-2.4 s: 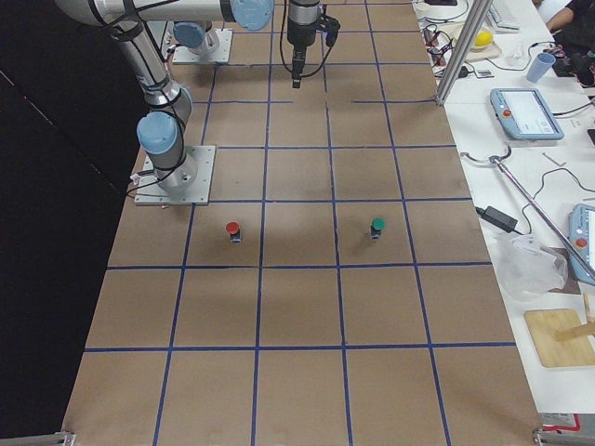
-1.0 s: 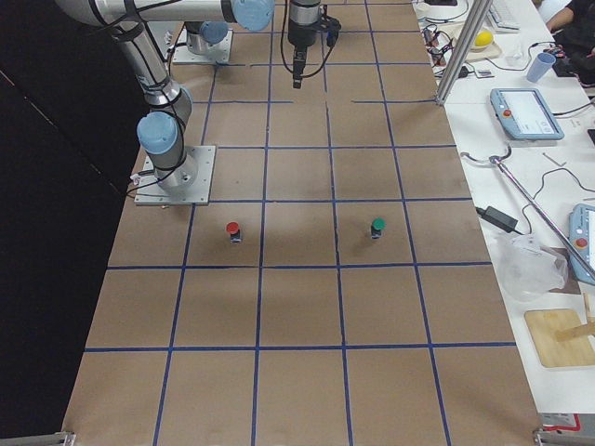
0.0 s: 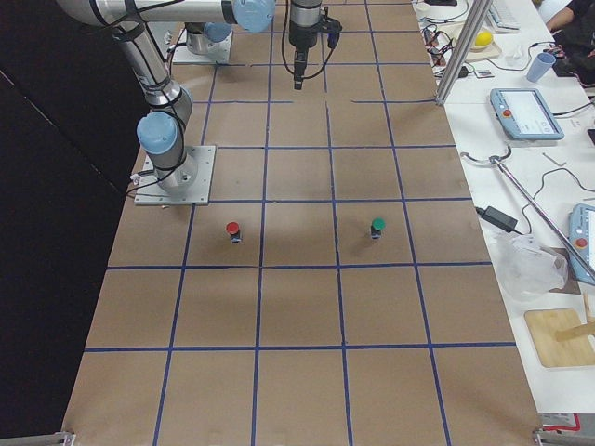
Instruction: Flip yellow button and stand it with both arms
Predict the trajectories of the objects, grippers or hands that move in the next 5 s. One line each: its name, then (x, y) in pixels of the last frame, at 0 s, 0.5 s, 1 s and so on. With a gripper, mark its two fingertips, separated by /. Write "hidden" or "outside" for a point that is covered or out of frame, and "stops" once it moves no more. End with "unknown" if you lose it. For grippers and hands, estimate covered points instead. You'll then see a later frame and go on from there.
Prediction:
robot's left gripper: (307, 2)/(301, 11) (307, 4)/(303, 13) (307, 8)/(304, 13) (308, 7)/(306, 11) outside/(310, 1) outside outside outside outside outside outside
robot's right gripper: (301, 71)/(298, 89) (303, 73)/(300, 91) (306, 73)/(303, 91) (309, 67)/(305, 86) (309, 69)/(303, 88) (311, 70)/(302, 89) (321, 47)/(302, 66) (331, 23)/(304, 36) (342, 3)/(313, 12) outside outside

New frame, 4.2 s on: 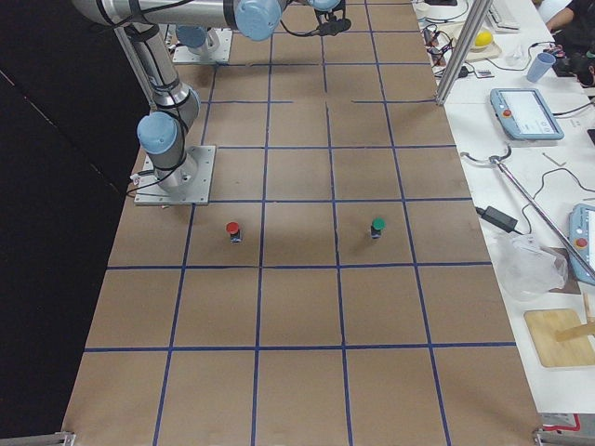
robot's left gripper: outside outside outside outside outside outside outside outside outside outside (326, 2)/outside
robot's right gripper: outside outside outside outside outside outside outside outside outside (334, 1)/(321, 5) (323, 44)/(313, 52)

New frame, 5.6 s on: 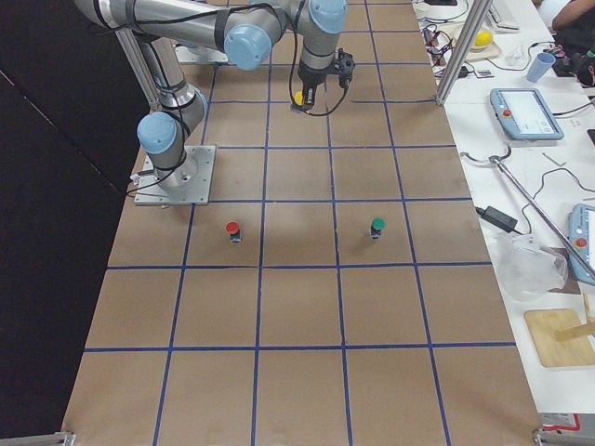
yellow push button: (298, 101) (305, 151) (310, 183) (313, 201) (314, 209) (314, 216) (314, 222) stops
robot's right gripper: (305, 99)/(305, 110) (308, 144)/(314, 153) (310, 183)/(320, 188) (315, 205)/(327, 207) (314, 218)/(326, 218) (310, 218)/(322, 218) (308, 217)/(319, 217) (307, 218)/(319, 217) (302, 217)/(324, 216) (300, 198)/(324, 205) (290, 161)/(298, 182)

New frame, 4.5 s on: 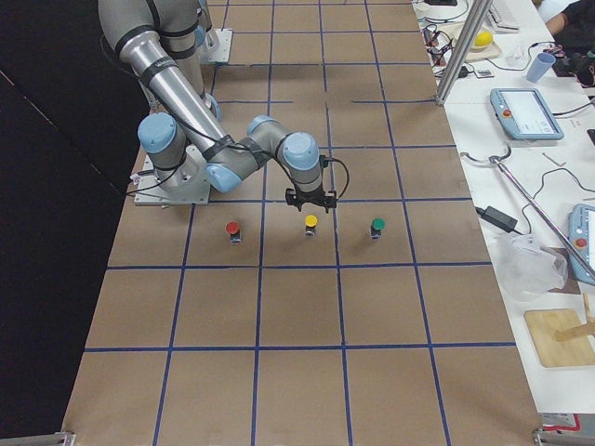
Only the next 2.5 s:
robot's right gripper: (300, 198)/(324, 205) (290, 161)/(298, 182) (299, 107)/(292, 131) (294, 65)/(288, 85) (286, 61)/(283, 81) (288, 61)/(285, 80)

